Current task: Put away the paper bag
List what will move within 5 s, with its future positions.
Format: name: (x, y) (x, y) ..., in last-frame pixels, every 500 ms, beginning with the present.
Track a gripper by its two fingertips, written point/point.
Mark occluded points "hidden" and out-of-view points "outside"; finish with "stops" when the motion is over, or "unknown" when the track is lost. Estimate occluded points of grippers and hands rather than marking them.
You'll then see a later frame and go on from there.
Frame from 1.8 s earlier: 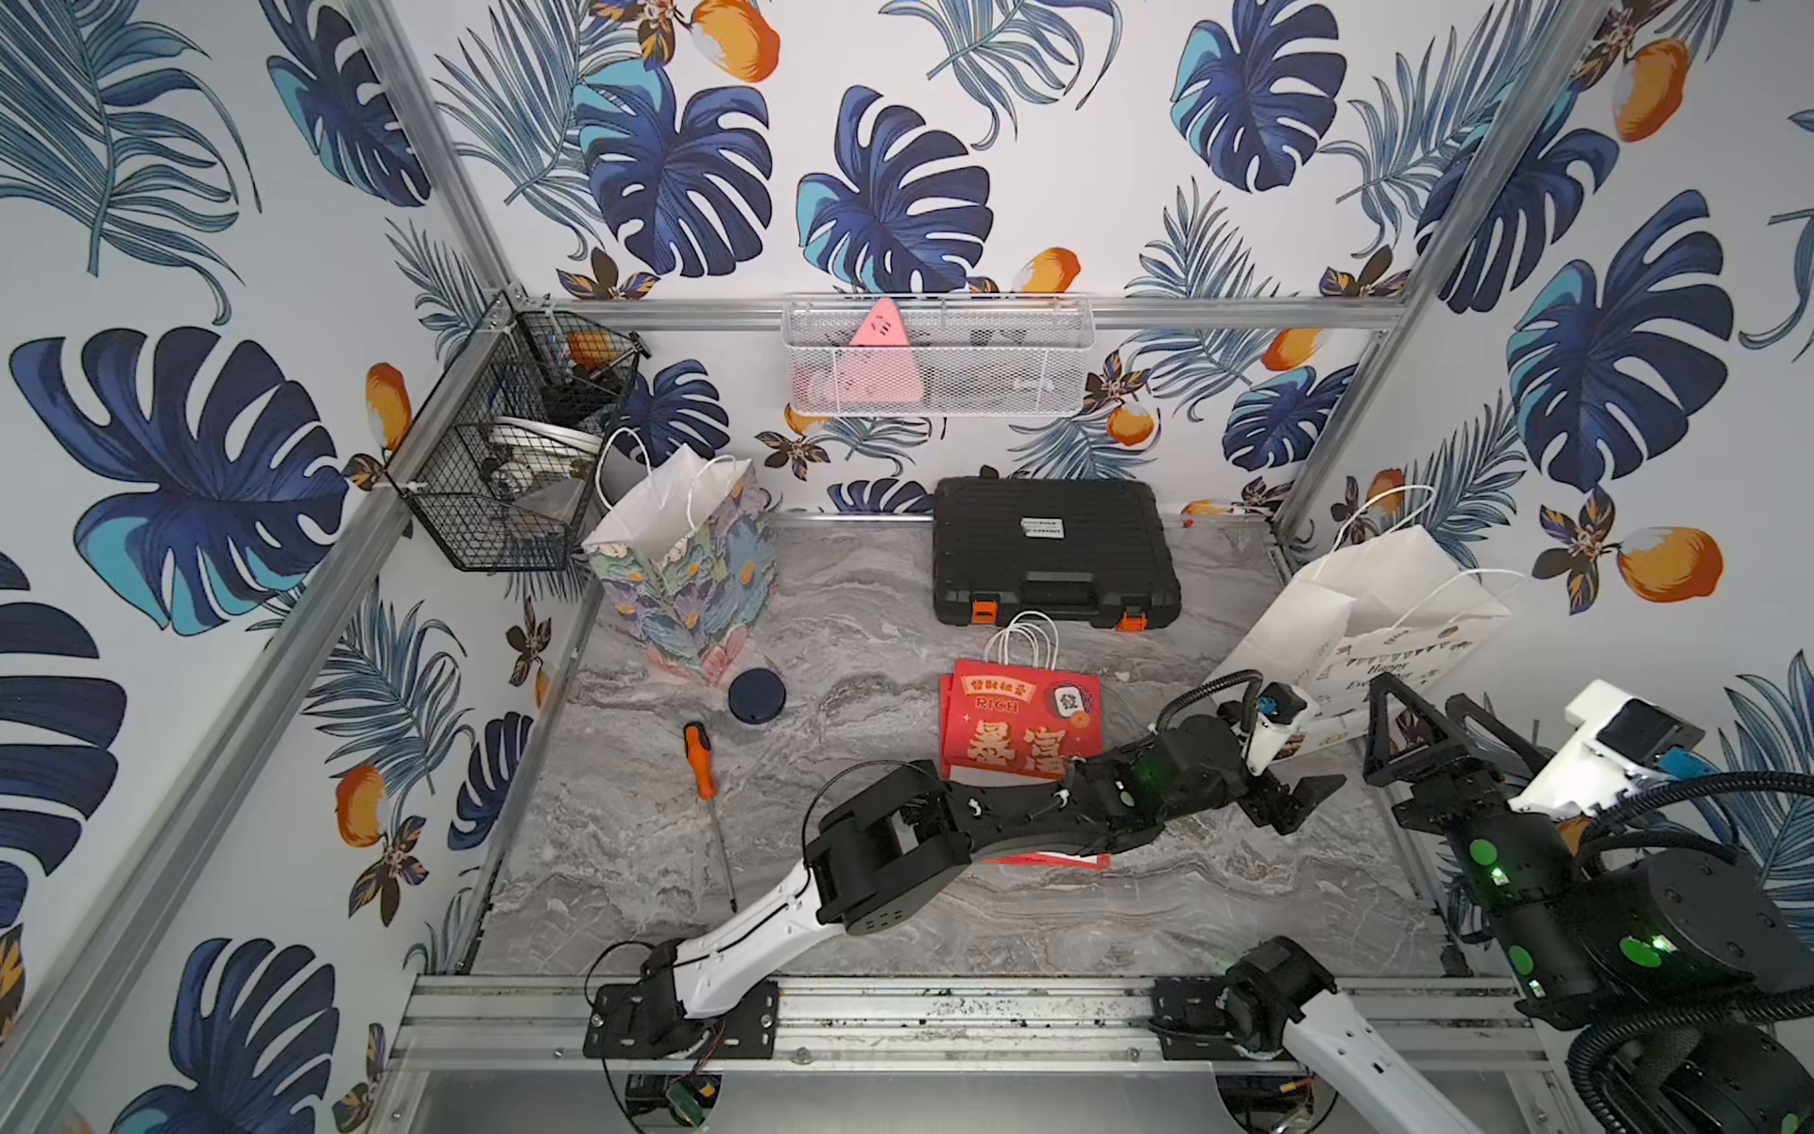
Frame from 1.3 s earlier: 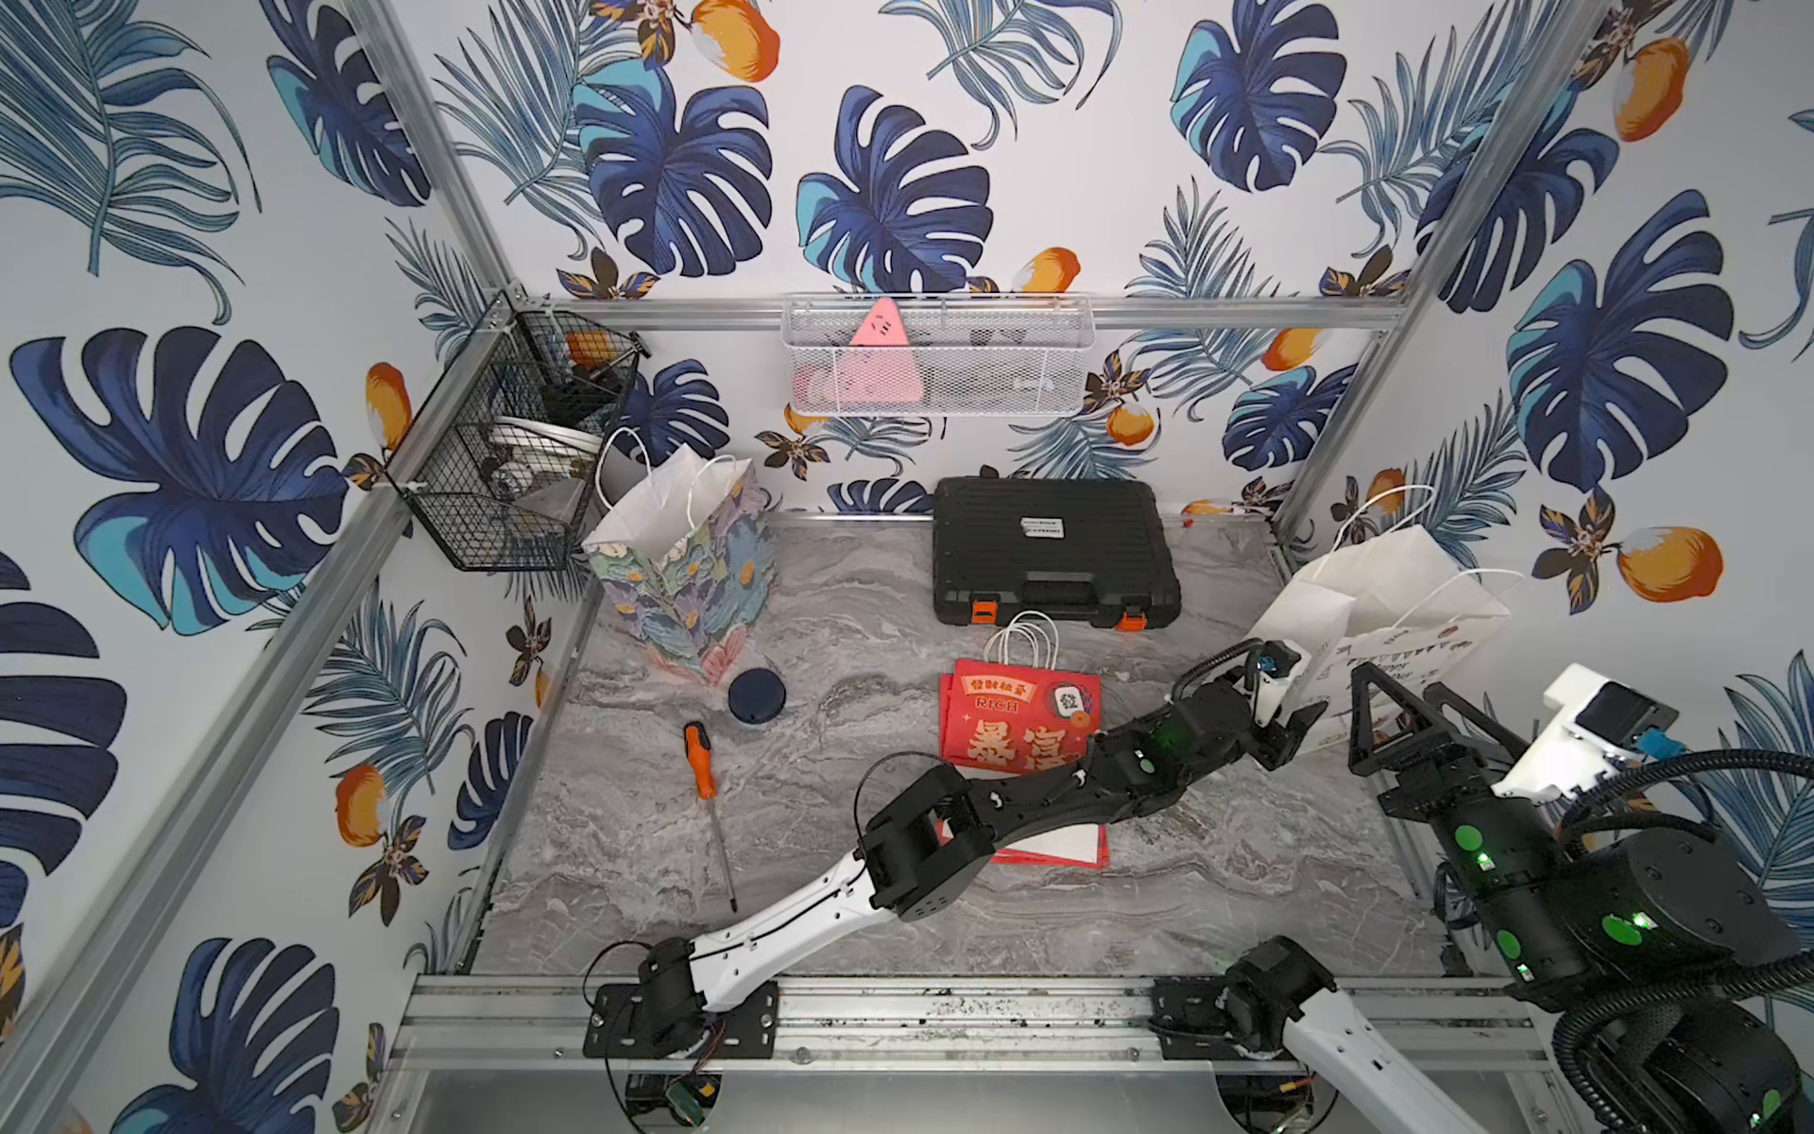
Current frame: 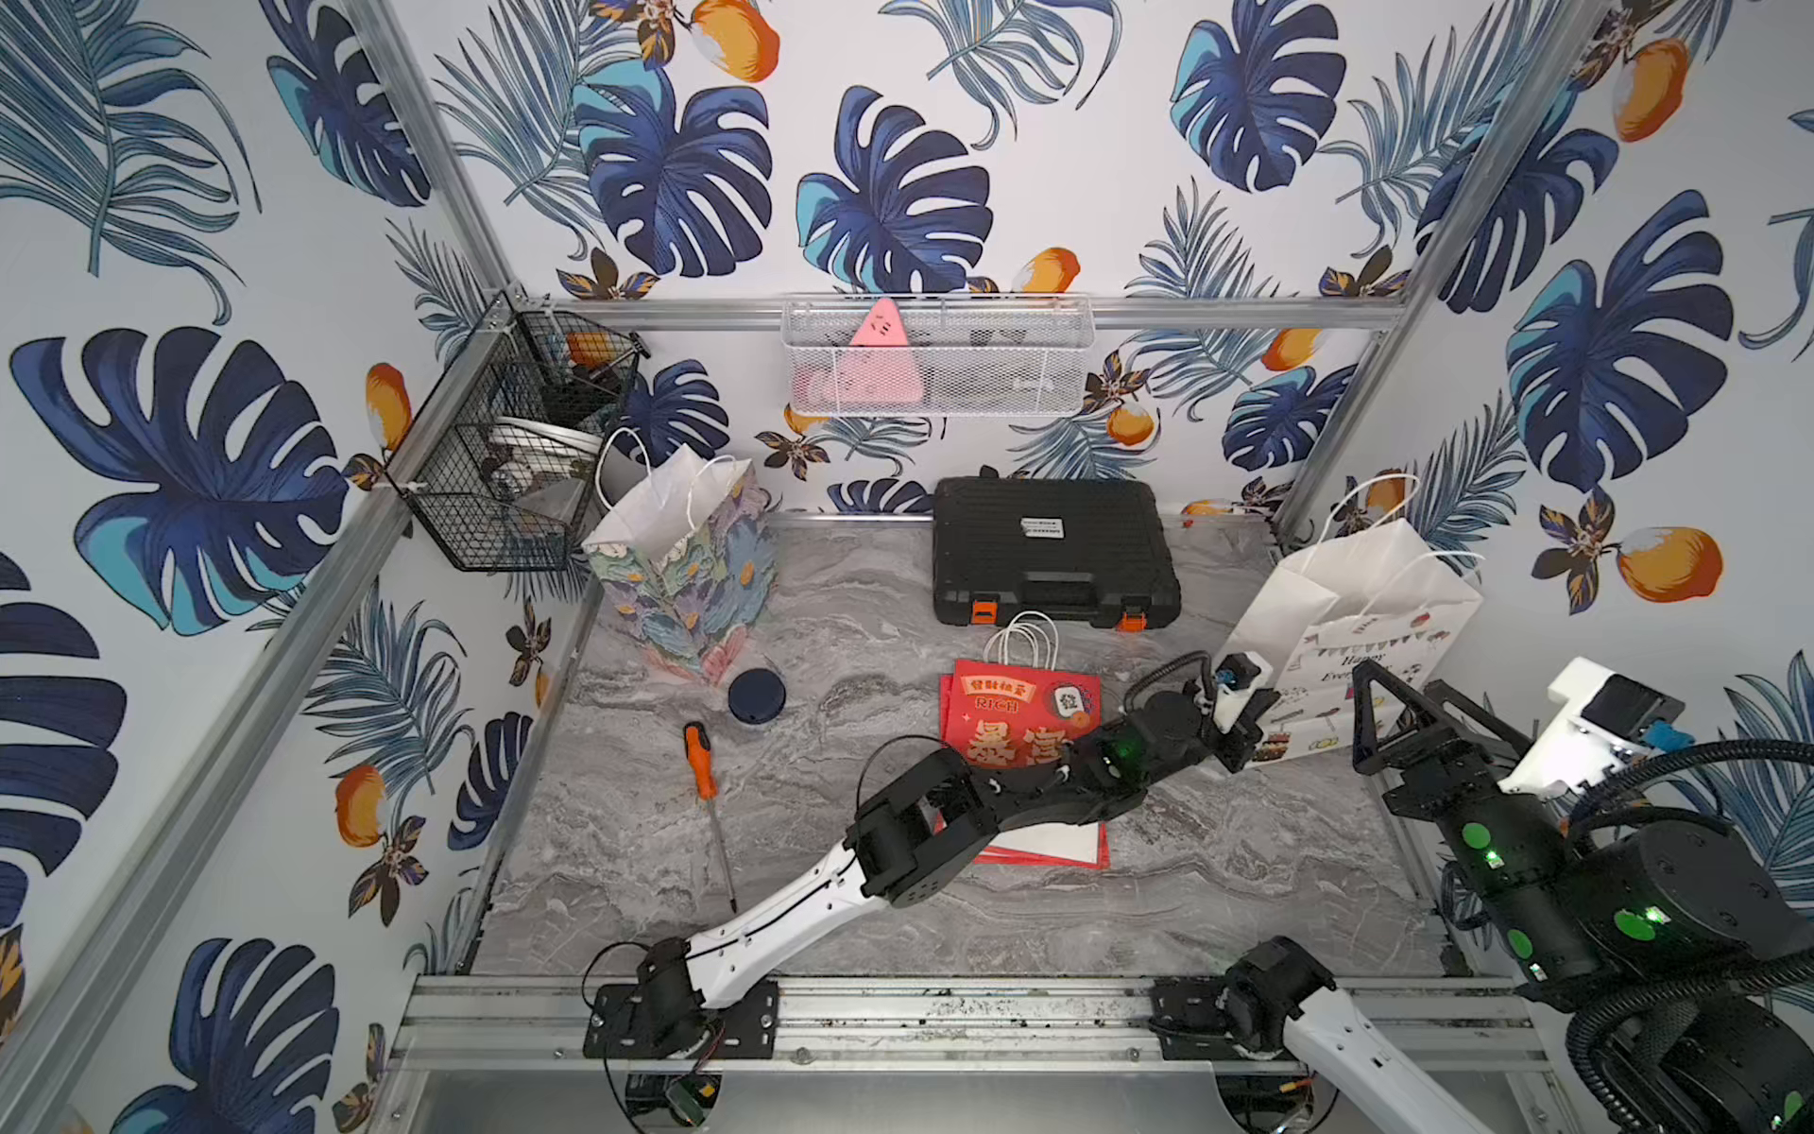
white Happy Every Day paper bag: (1349, 641) (1247, 564) (1093, 594) (1015, 686) (1008, 731) (991, 741) (972, 738) (961, 732) (952, 734) (947, 743) (949, 753)
robot's left gripper: (1272, 687)/(1274, 688) (1181, 593)/(1183, 595) (976, 651)/(978, 653) (928, 757)/(929, 759) (917, 779)/(917, 781) (902, 754)/(920, 794) (907, 743)/(913, 753) (895, 740)/(897, 742) stops
robot's right gripper: (1363, 663)/(1429, 685) (1360, 666)/(1427, 686) (1277, 673)/(1347, 689) (1185, 674)/(1257, 691) (1107, 658)/(1160, 667) (1071, 688)/(1092, 690) (1052, 694)/(1094, 689) (1081, 769)/(1127, 730) (1021, 793)/(1048, 746) (1026, 775)/(1061, 724) (998, 812)/(1023, 775)

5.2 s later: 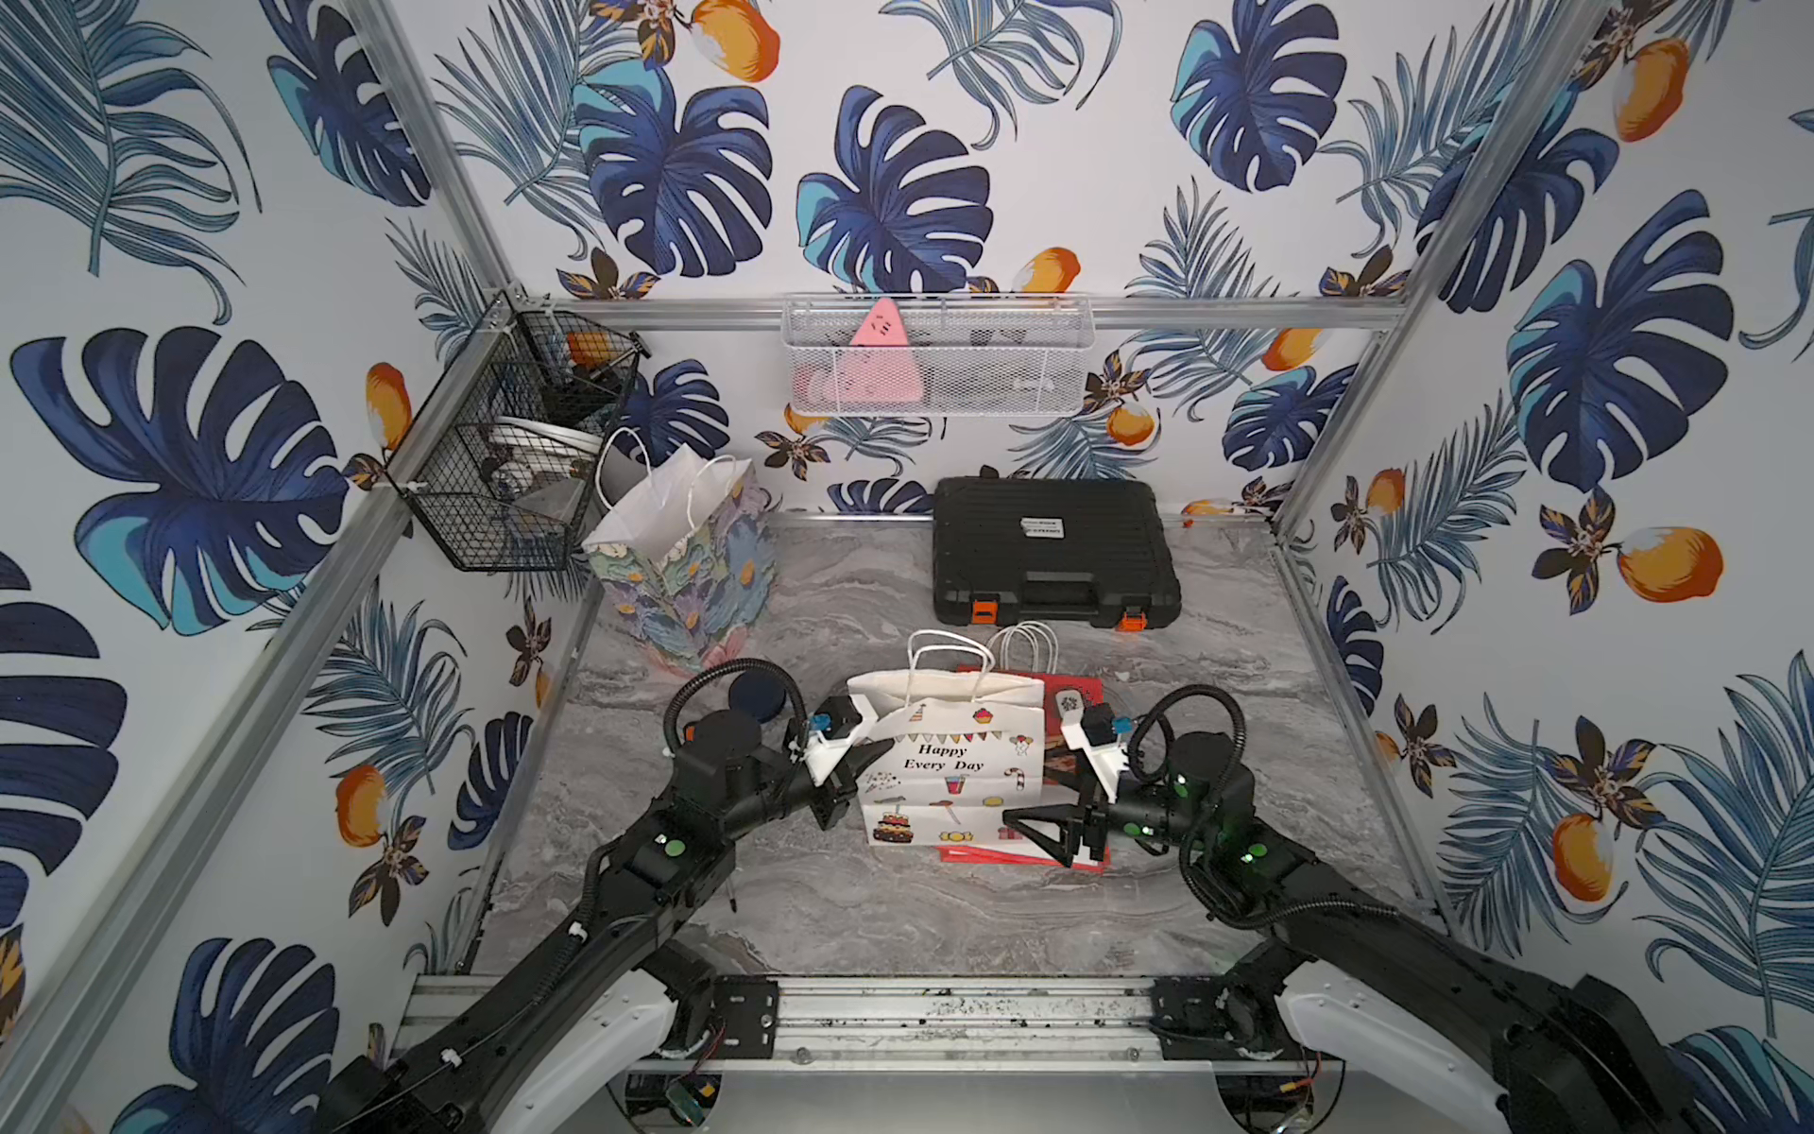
white Happy Every Day paper bag: (949, 757) (949, 758) (949, 759) (948, 756) (950, 754) (962, 771) (973, 791) (977, 790) (983, 789) (989, 788) (989, 805)
robot's left gripper: (889, 739)/(892, 743) (890, 741)/(892, 745) (892, 744)/(894, 748) (892, 736)/(900, 747) (825, 675)/(884, 727) (860, 691)/(901, 763) (910, 742)/(910, 747) (912, 737)/(915, 745) (916, 731)/(917, 736) (907, 713)/(920, 786) (913, 758)/(916, 787)
robot's right gripper: (1005, 813)/(1023, 761) (1029, 732)/(1075, 673) (1012, 728)/(1030, 667) (995, 728)/(997, 700) (999, 700)/(999, 698) (1016, 748)/(1016, 746) (1029, 769)/(1028, 740) (1032, 736)/(1032, 732) (1039, 734)/(1039, 732) (1057, 734)/(1057, 732) (1059, 727)/(1059, 724)

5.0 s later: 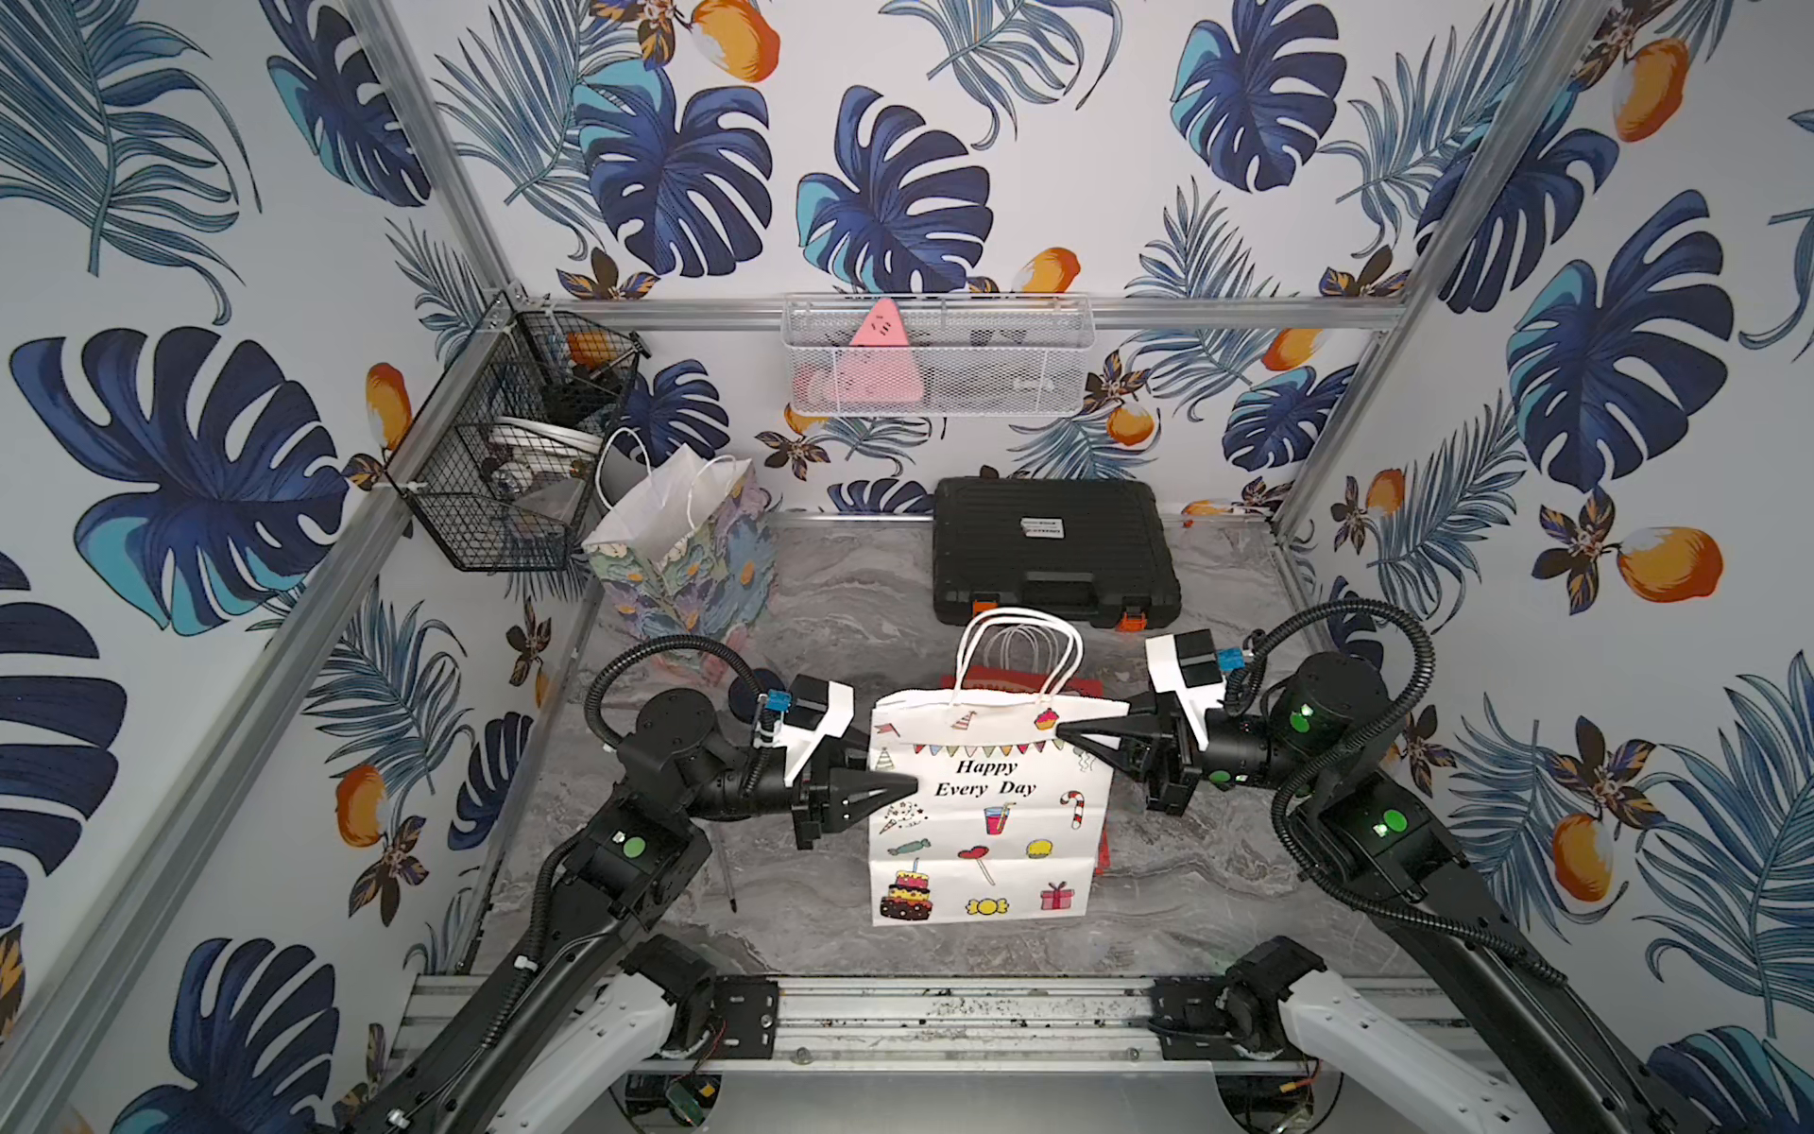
white Happy Every Day paper bag: (989, 805) (986, 802) (986, 802) (981, 785) (984, 761) (984, 750) (984, 733) (977, 706) (966, 653) (966, 661) (969, 672)
robot's left gripper: (913, 758)/(916, 787) (912, 794)/(912, 804) (905, 820)/(906, 823) (912, 772)/(917, 795) (919, 767)/(919, 770) (921, 749)/(921, 751) (917, 730)/(917, 733) (911, 713)/(912, 715) (899, 667)/(899, 670) (908, 688)/(908, 690) (910, 725)/(910, 727)
robot's right gripper: (1059, 727)/(1059, 724) (1060, 719)/(1061, 717) (1060, 714)/(1060, 712) (1044, 712)/(1044, 711) (1057, 759)/(1061, 717) (1065, 798)/(1063, 752) (1064, 791)/(1065, 768) (1085, 806)/(1109, 724) (1099, 791)/(1144, 715) (1055, 758)/(1082, 667) (1029, 735)/(1052, 650)

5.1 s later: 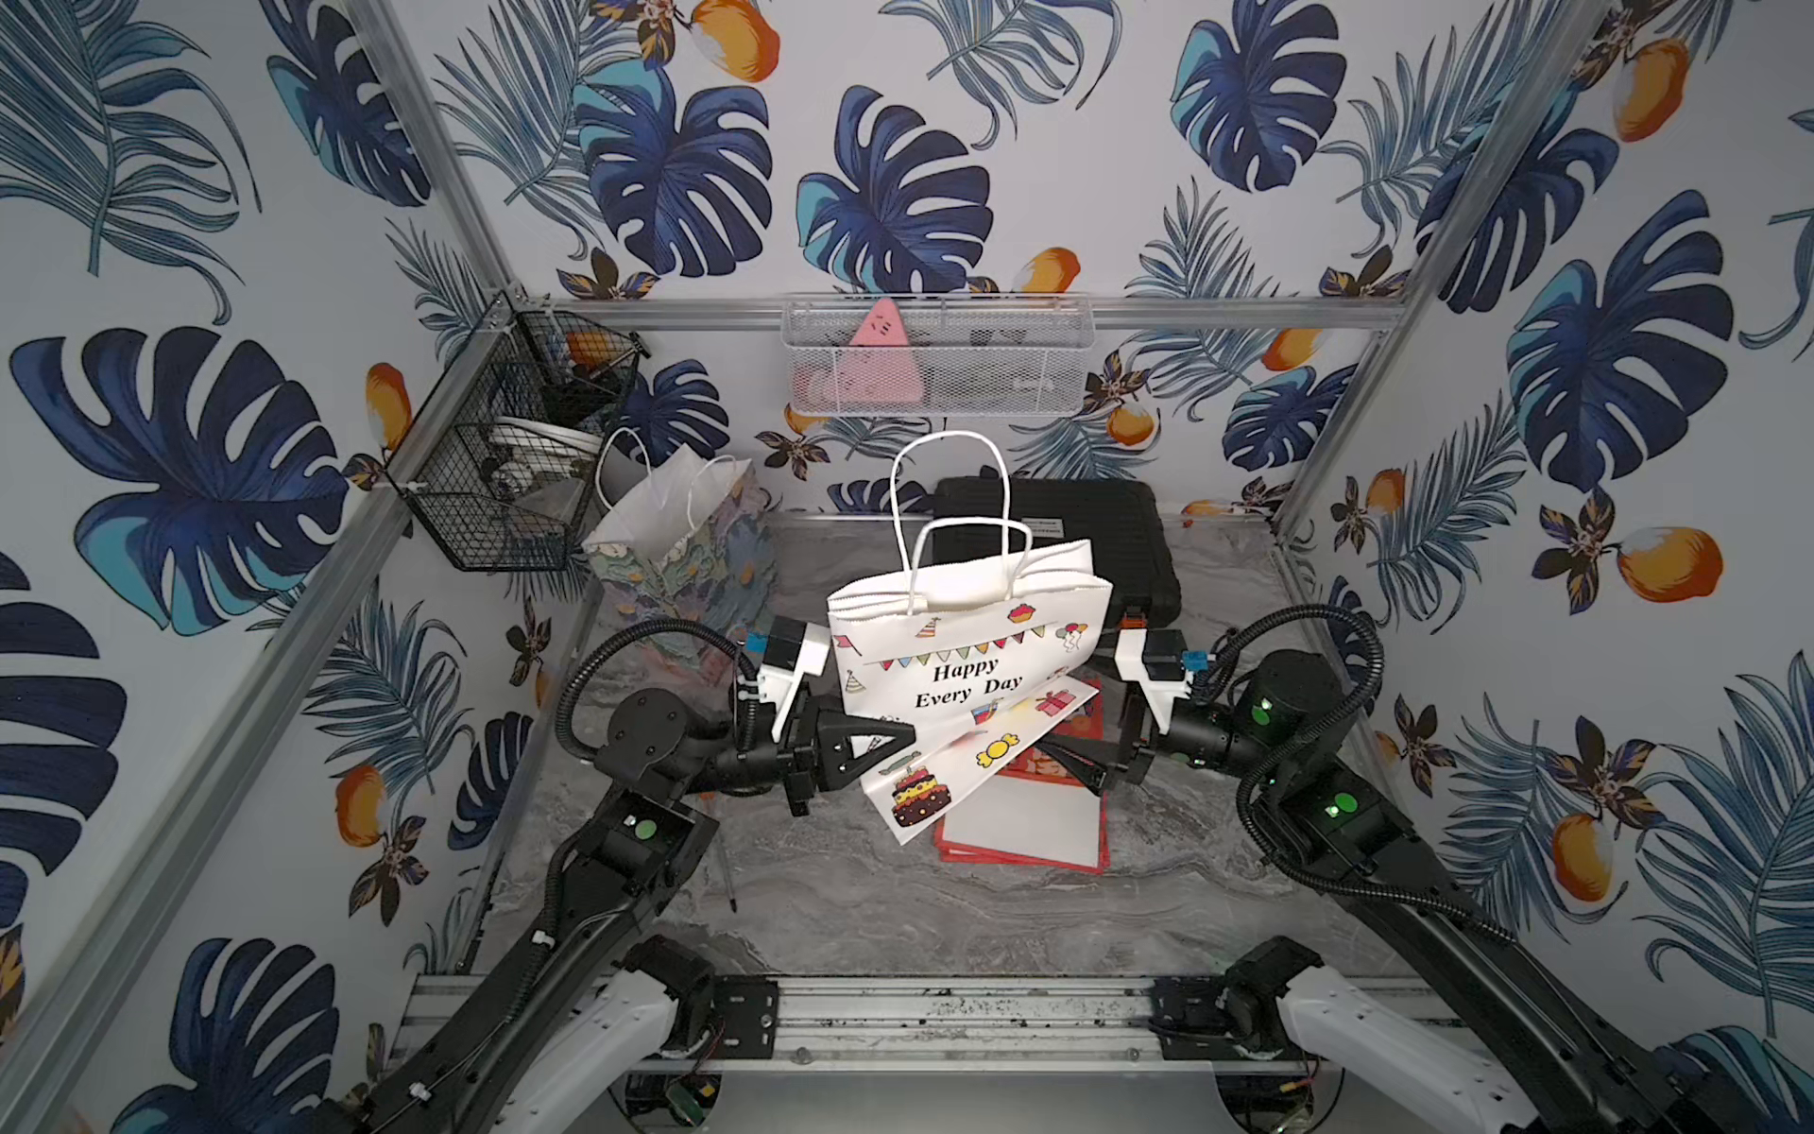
white Happy Every Day paper bag: (969, 675) (982, 690) (981, 696) (926, 631) (956, 627) (988, 649) (995, 666) (997, 686) (1001, 706) stops
robot's left gripper: (913, 732)/(913, 734) (924, 752)/(924, 754) (922, 719)/(923, 722) (880, 653)/(882, 654) (903, 659)/(904, 660) (928, 688)/(928, 690) (929, 712)/(930, 713) (947, 753)/(947, 755) (940, 749)/(940, 752) (939, 766)/(939, 769) (921, 764)/(921, 767)
robot's right gripper: (1030, 732)/(1055, 647) (1034, 753)/(1041, 672) (1048, 776)/(1061, 680) (1056, 772)/(1091, 694) (1040, 764)/(1076, 690) (1046, 774)/(1060, 676) (1049, 755)/(1070, 657) (1032, 760)/(1044, 665) (1046, 772)/(1057, 675) (1059, 744)/(1061, 692) (1070, 763)/(1076, 697)

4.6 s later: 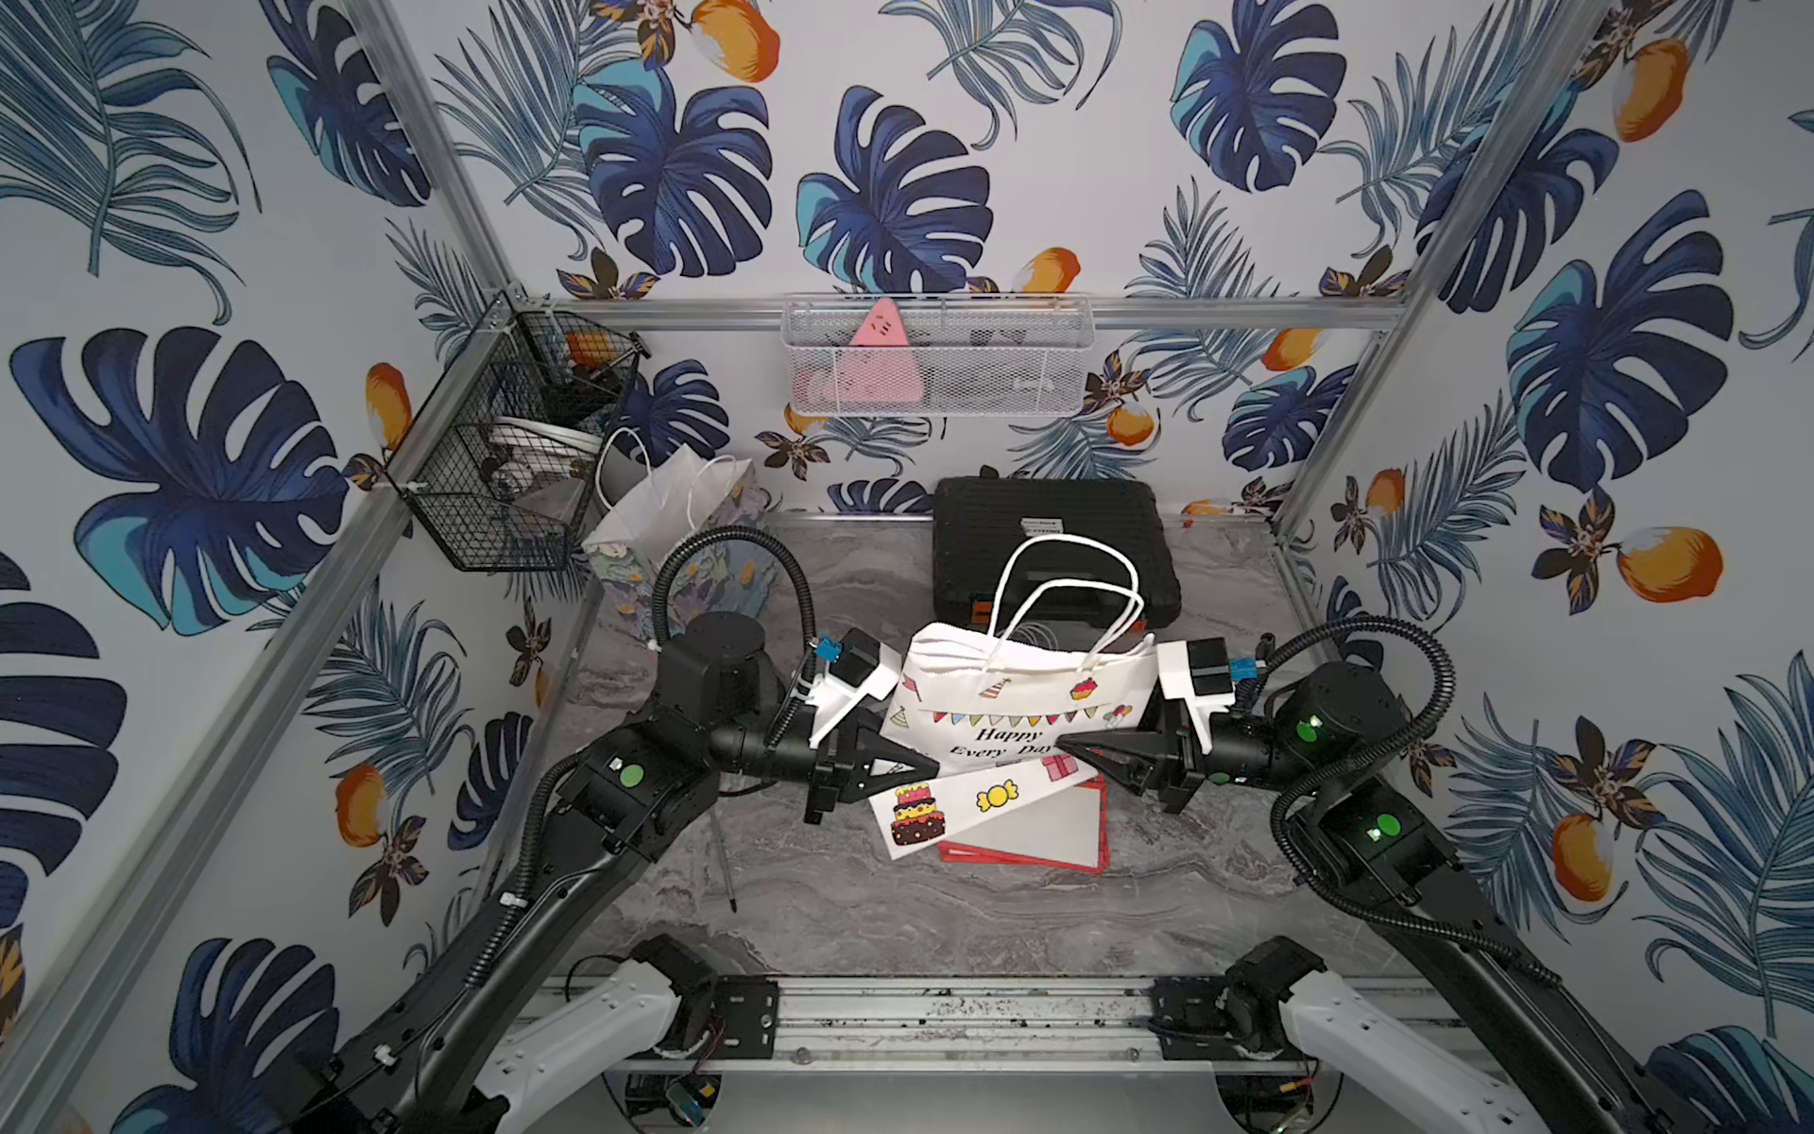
white Happy Every Day paper bag: (1006, 729) (1006, 714) (1006, 700) (1004, 702) (1000, 713) (1001, 721) (1003, 710) (998, 687) (993, 664) (983, 640) (981, 645)
robot's left gripper: (935, 764)/(935, 767) (922, 766)/(922, 768) (905, 731)/(915, 776) (902, 744)/(908, 771) (905, 760)/(906, 762) (919, 785)/(918, 788) (923, 762)/(922, 781) (923, 761)/(923, 763) (923, 743)/(923, 746) (914, 716)/(914, 718) (915, 739)/(914, 741)
robot's right gripper: (1060, 740)/(1060, 706) (1063, 753)/(1065, 702) (1062, 713)/(1062, 711) (1048, 685)/(1049, 683) (1076, 741)/(1090, 665) (1078, 775)/(1086, 721) (1075, 763)/(1075, 760) (1085, 771)/(1089, 732) (1124, 758)/(1135, 715) (1119, 788)/(1165, 702) (1066, 753)/(1077, 686)

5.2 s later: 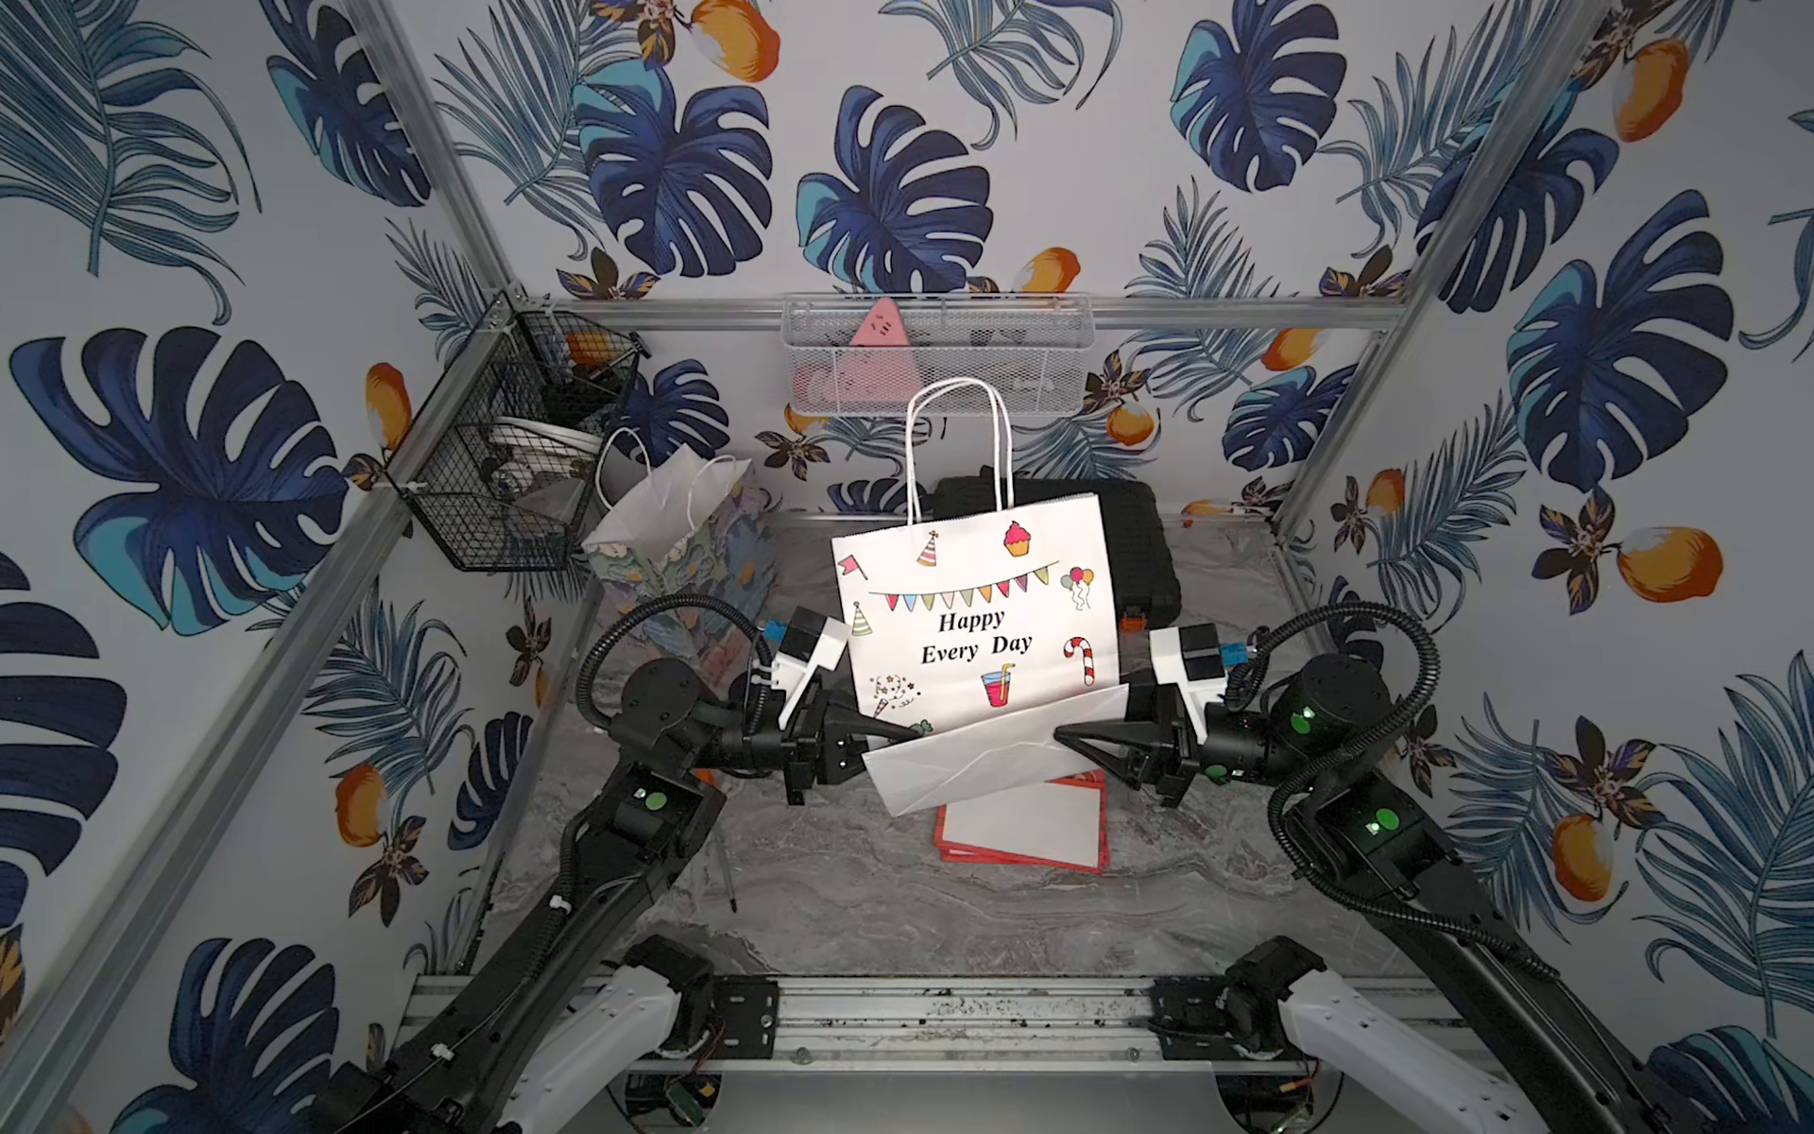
white Happy Every Day paper bag: (981, 646) (1023, 641) (1023, 627) (1003, 649) (987, 656) (984, 683) (988, 707) (987, 723) (977, 696) (961, 671) (969, 678)
robot's left gripper: (916, 736)/(916, 739) (847, 642)/(888, 679) (853, 684)/(897, 730) (910, 686)/(909, 709) (902, 697)/(902, 699) (898, 718)/(899, 720) (897, 733)/(898, 735) (895, 745)/(896, 747) (887, 746)/(887, 749) (885, 722)/(885, 725) (886, 722)/(886, 724)
robot's right gripper: (1057, 730)/(1059, 699) (1086, 717)/(1087, 715) (1071, 692)/(1072, 690) (1056, 716)/(1055, 714) (1051, 742)/(1048, 716) (1039, 710)/(1040, 698) (1050, 690)/(1052, 672) (1064, 655)/(1067, 641) (1116, 710)/(1150, 638) (1044, 767)/(1060, 716) (1038, 703)/(1038, 702)

